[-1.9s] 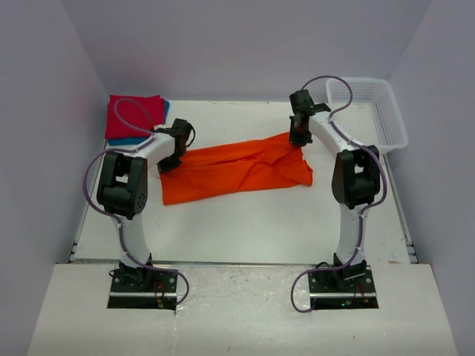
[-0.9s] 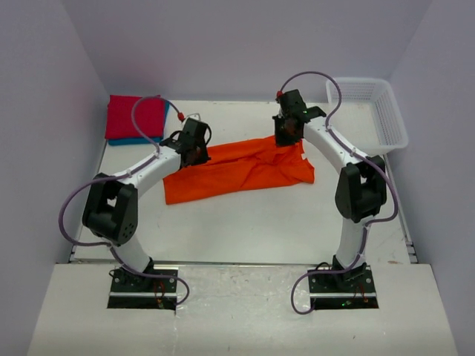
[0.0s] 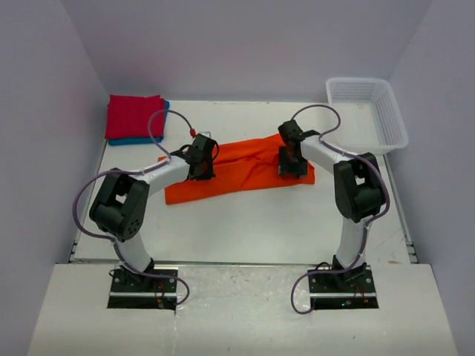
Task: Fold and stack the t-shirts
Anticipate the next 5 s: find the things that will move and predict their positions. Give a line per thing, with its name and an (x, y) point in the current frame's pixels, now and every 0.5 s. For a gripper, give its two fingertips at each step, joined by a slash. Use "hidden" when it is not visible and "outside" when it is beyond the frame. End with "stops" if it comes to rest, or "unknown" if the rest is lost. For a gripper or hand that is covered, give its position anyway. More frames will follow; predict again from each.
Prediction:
orange t-shirt: (237, 168) (237, 168) (237, 168) (237, 168) (237, 168) (237, 168) (237, 168) (237, 168) (236, 171) (234, 177) (234, 181)
robot's left gripper: (208, 176)/(208, 176) (197, 177)/(197, 177) (191, 183)/(191, 183) (186, 195)/(186, 195) (186, 198)/(186, 198) (190, 198)/(190, 198) (226, 183)/(226, 183) (261, 179)/(261, 179) (258, 184)/(258, 184) (251, 198)/(251, 198) (251, 200)/(251, 200)
robot's right gripper: (284, 177)/(296, 177) (304, 177)/(316, 179) (311, 178)/(313, 178) (307, 178)/(312, 179) (304, 178)/(312, 180) (304, 179)/(314, 181) (310, 164)/(318, 166) (313, 165)/(313, 165) (310, 166)/(310, 166) (279, 175)/(280, 175) (273, 175)/(273, 175)

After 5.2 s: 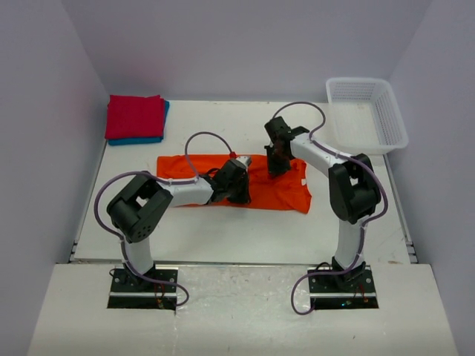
robot's left gripper: (251, 201)/(251, 201) (249, 206)/(249, 206) (250, 207)/(250, 207) (251, 206)/(251, 206) (250, 207)/(250, 207) (249, 209)/(249, 209) (251, 206)/(251, 206) (243, 205)/(243, 205) (240, 205)/(240, 205) stops
robot's right gripper: (272, 177)/(272, 177) (257, 160)/(257, 160) (273, 160)/(273, 160) (275, 183)/(275, 183) (268, 182)/(268, 182) (265, 170)/(265, 170) (286, 174)/(292, 174) (293, 209)/(302, 210) (292, 215)/(298, 216) (294, 216)/(294, 216) (302, 206)/(302, 206)

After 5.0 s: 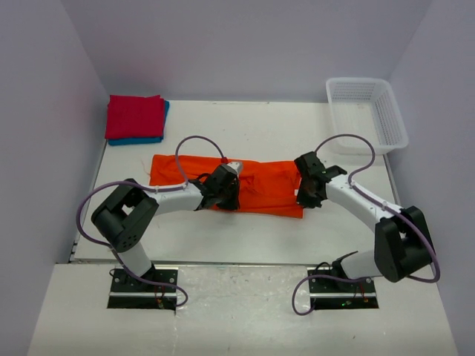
robot's left gripper: (239, 207)/(239, 207) (238, 208)/(238, 208) (223, 195)/(223, 195) (162, 196)/(173, 190) (149, 208)/(156, 203) (146, 206)/(153, 202) (151, 204)/(151, 204) (146, 206)/(146, 206) (142, 207)/(142, 207) (135, 205)/(144, 197) (145, 190)/(156, 182)
robot's right gripper: (303, 206)/(303, 206) (301, 210)/(301, 210) (300, 208)/(300, 208) (297, 207)/(297, 207) (296, 207)/(296, 207) (296, 208)/(296, 208) (296, 207)/(296, 207) (298, 207)/(298, 207) (304, 210)/(304, 210) (300, 206)/(306, 208) (283, 173)/(300, 175)

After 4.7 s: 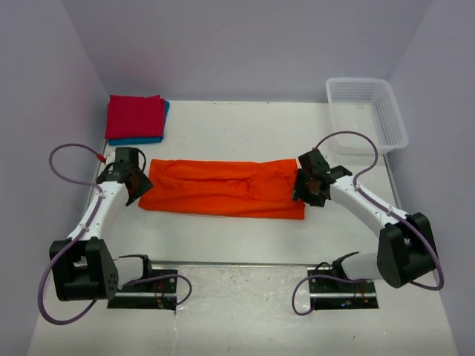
robot's left gripper: (134, 199)/(146, 190) (149, 188)/(160, 180) (150, 185)/(161, 177) (149, 186)/(161, 178) (150, 190)/(160, 184) (146, 192)/(153, 188) (146, 184)/(152, 180) (149, 186)/(153, 183) (150, 184)/(151, 183) (149, 185)/(149, 185) (145, 186)/(145, 186)
robot's right gripper: (295, 199)/(309, 203) (274, 163)/(286, 164) (274, 175)/(280, 175) (278, 170)/(278, 170) (280, 168)/(280, 168) (280, 168)/(280, 168) (280, 168)/(280, 168) (279, 169)/(279, 169) (280, 168)/(280, 168) (281, 168)/(281, 168) (289, 165)/(289, 165)

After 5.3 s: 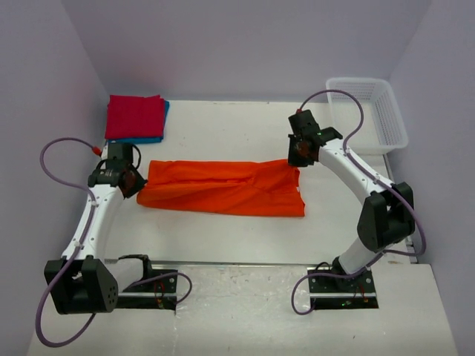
robot's left gripper: (139, 188)/(139, 188) (134, 194)/(134, 194) (131, 201)/(131, 201) (130, 201)/(130, 201) (133, 194)/(133, 194) (136, 186)/(136, 186) (141, 181)/(141, 181) (142, 178)/(144, 177) (129, 175)/(141, 167) (199, 152)/(199, 152) (260, 173)/(260, 173)
robot's right gripper: (293, 165)/(293, 165) (290, 171)/(290, 171) (301, 176)/(301, 176) (303, 176)/(303, 176) (293, 163)/(293, 163) (292, 159)/(292, 159) (289, 159)/(289, 159) (284, 159)/(284, 159) (282, 156)/(285, 156) (299, 143)/(299, 143) (310, 177)/(310, 177)

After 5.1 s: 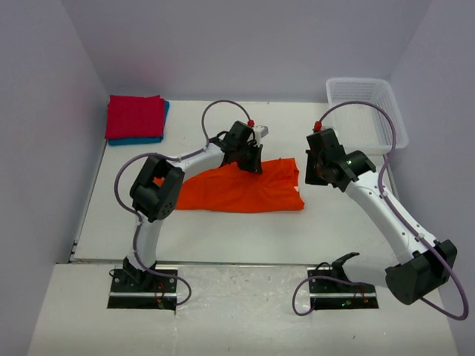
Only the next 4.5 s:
orange t-shirt: (222, 185) (225, 182) (224, 172) (213, 165) (213, 165) (213, 165) (213, 165) (218, 168) (229, 176) (237, 182)
robot's left gripper: (262, 172)/(262, 172) (274, 170)/(274, 170) (265, 148)/(265, 148) (239, 129)/(242, 129) (235, 92)/(239, 92) (190, 181)/(190, 181) (176, 196)/(176, 196) (183, 201)/(183, 201) (228, 217)/(228, 217) (254, 236)/(254, 236)
robot's right gripper: (310, 178)/(310, 178) (312, 177)/(312, 177) (298, 186)/(298, 186) (284, 189)/(284, 189) (280, 188)/(280, 188) (286, 188)/(286, 188) (290, 194)/(290, 194) (293, 196)/(293, 196) (296, 184)/(296, 184) (305, 175)/(305, 175)

